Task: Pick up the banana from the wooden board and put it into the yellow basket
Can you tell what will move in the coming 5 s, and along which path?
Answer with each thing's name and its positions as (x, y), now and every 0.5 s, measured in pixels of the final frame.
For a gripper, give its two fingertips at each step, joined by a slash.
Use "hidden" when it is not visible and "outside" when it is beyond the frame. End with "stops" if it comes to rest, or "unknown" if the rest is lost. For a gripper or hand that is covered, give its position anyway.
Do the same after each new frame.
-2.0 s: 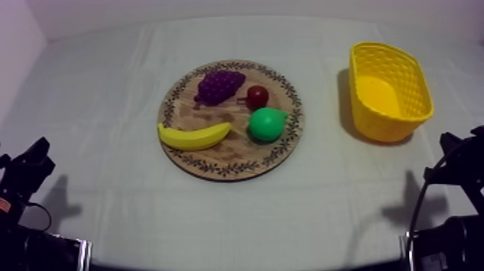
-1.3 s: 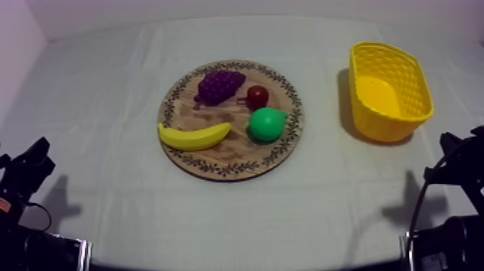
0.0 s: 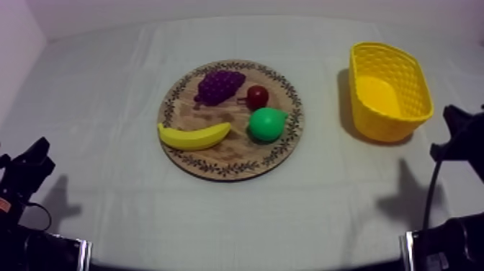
yellow banana: (194, 137) (194, 137) (194, 137) (194, 137) (194, 137) (194, 137) (194, 137) (194, 137) (194, 137) (199, 134) (206, 82)
robot's right gripper: (446, 110)/(447, 110) (415, 46)/(415, 46) (342, 69)/(343, 68) (276, 129)/(276, 126) (230, 126)/(229, 120) (232, 139)/(226, 92) (224, 153)/(218, 106) (206, 149)/(200, 109) (206, 152)/(201, 118) (212, 148)/(208, 129) (210, 99)/(208, 80)

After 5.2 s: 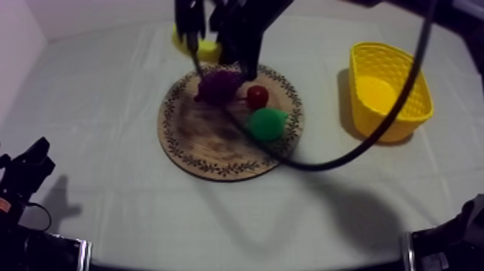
yellow banana: (209, 48) (291, 16) (366, 37) (389, 70) hidden hidden hidden hidden hidden hidden hidden
robot's right gripper: (226, 62)/(225, 42) (299, 23)/(304, 6) (372, 44)/(378, 31) (390, 93)/(397, 81) (390, 96)/(399, 85) (398, 85)/(406, 78) (427, 75)/(428, 75) (425, 126)/(426, 126) (428, 143)/(429, 143) (431, 139)/(431, 138) (431, 139)/(431, 138)

